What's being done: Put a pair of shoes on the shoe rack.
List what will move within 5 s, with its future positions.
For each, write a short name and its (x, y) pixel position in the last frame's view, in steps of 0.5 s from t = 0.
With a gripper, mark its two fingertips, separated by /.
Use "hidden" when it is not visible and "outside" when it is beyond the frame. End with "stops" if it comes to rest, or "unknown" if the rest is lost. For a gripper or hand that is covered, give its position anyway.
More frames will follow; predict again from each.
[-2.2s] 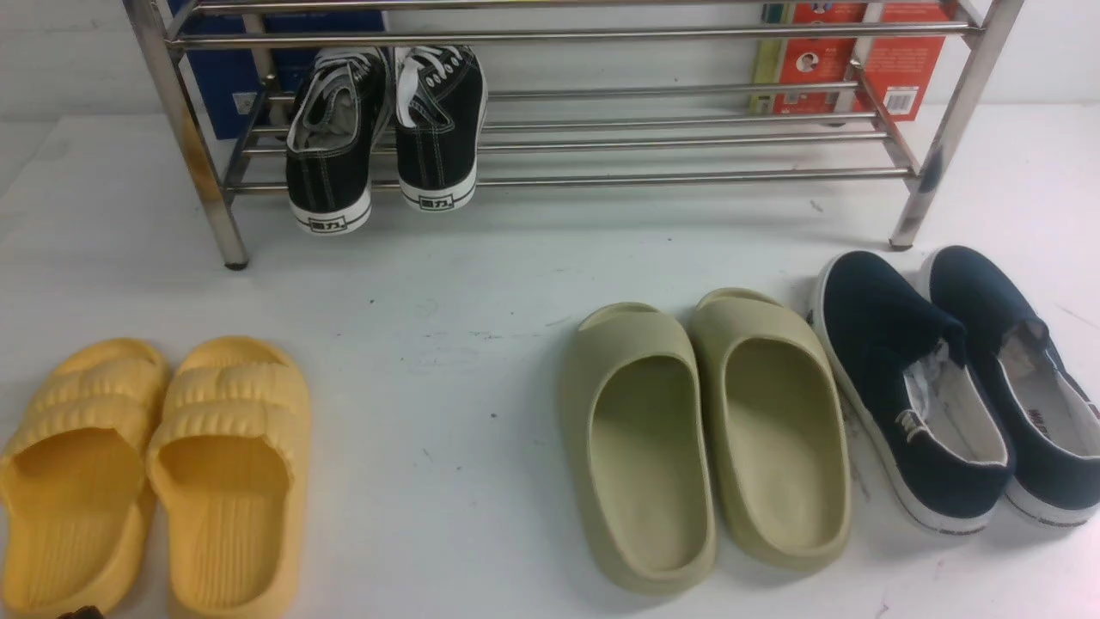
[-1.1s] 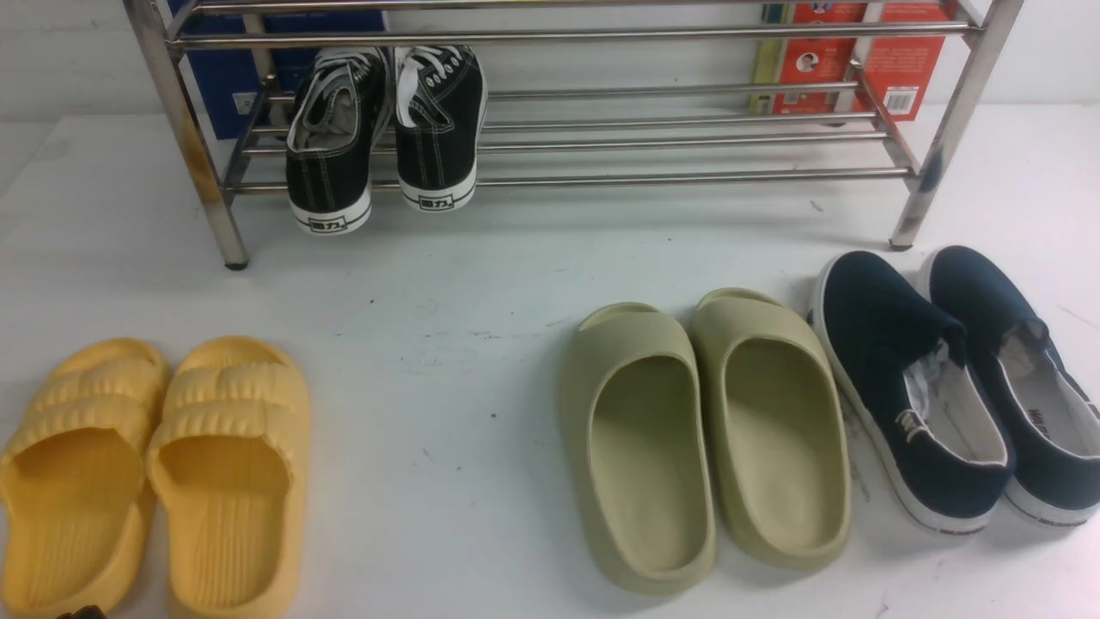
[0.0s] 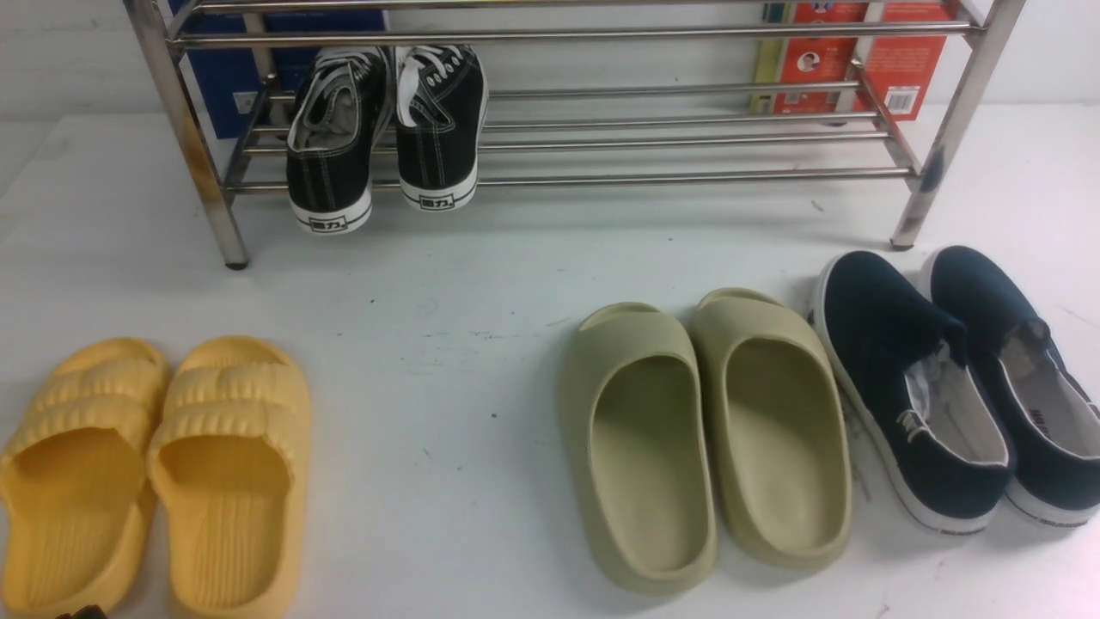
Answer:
navy slip-on shoe: (911, 389) (911, 389) (912, 393) (850, 337) (747, 239) (643, 141) (638, 126) (635, 126) (631, 133) stops
robot's right gripper: outside (909, 429)/(962, 416) (891, 474)/(909, 471) (844, 394)/(851, 393) (703, 274)/(709, 272) (618, 198)/(623, 197) (610, 172)/(615, 170) (606, 154)/(627, 148) (617, 132)/(654, 124) (656, 169)/(660, 168) (659, 241)/(659, 241)

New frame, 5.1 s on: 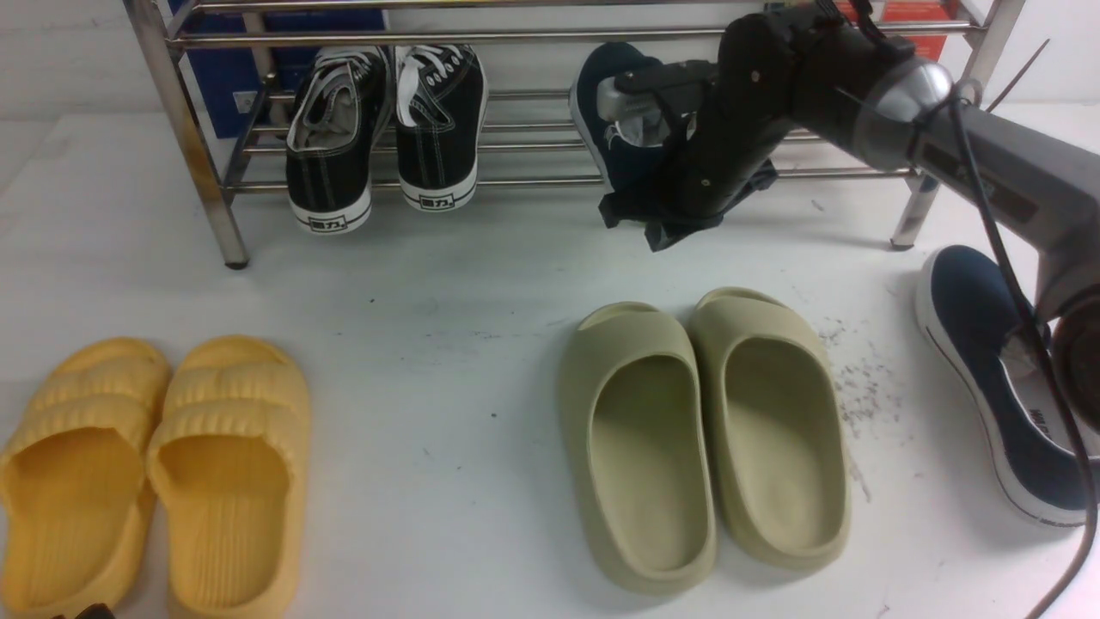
navy slip-on shoe: (1016, 383) (1016, 383) (1016, 383) (1016, 383) (1016, 383) (1007, 374) (962, 327) (857, 229) (766, 156) (744, 135) (745, 126)
robot's right gripper: (656, 239)/(656, 239) (635, 217)/(637, 216) (661, 231)/(665, 230) (932, 249)/(938, 248) (1011, 441)/(1071, 440) (996, 462)/(1027, 460) (1004, 450)/(1011, 450) (837, 298)/(843, 298) (729, 209)/(733, 208) (711, 188)/(716, 187) (711, 184)/(716, 184)

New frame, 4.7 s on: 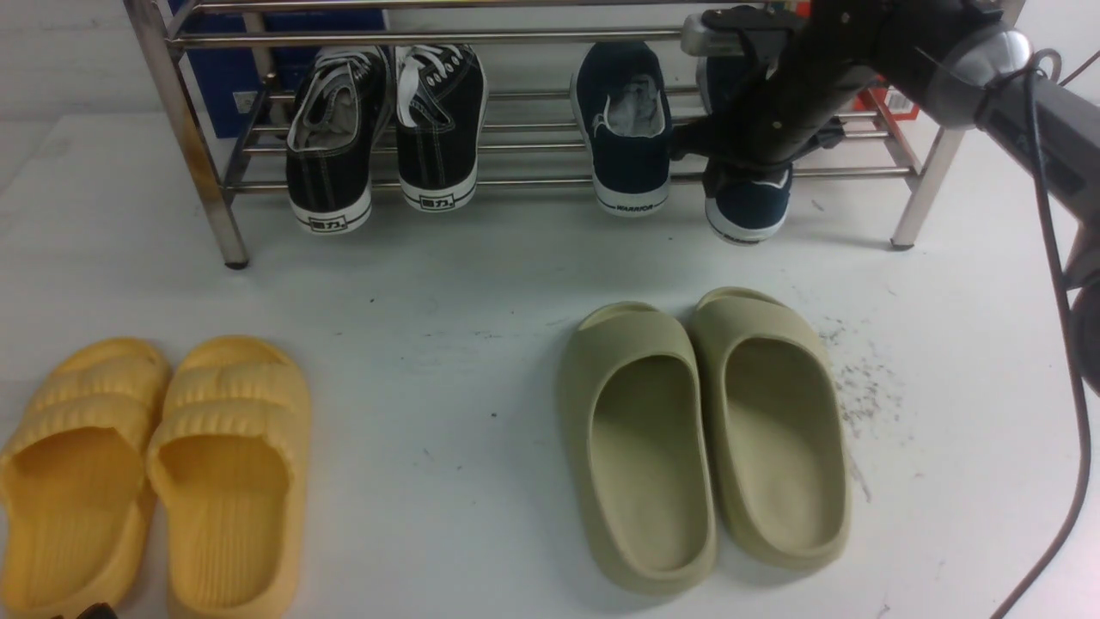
navy slip-on shoe: (744, 131) (746, 122) (742, 115) (734, 119) (729, 117) (725, 113) stops
robot's right gripper: (713, 185)/(717, 184) (713, 173)/(718, 173) (716, 162)/(722, 161) (708, 148)/(742, 142) (763, 124)/(784, 121) (774, 240)/(775, 240) (753, 190)/(755, 190) (786, 246)/(790, 245) (971, 219)/(977, 218) (1084, 205)/(1086, 205) outside

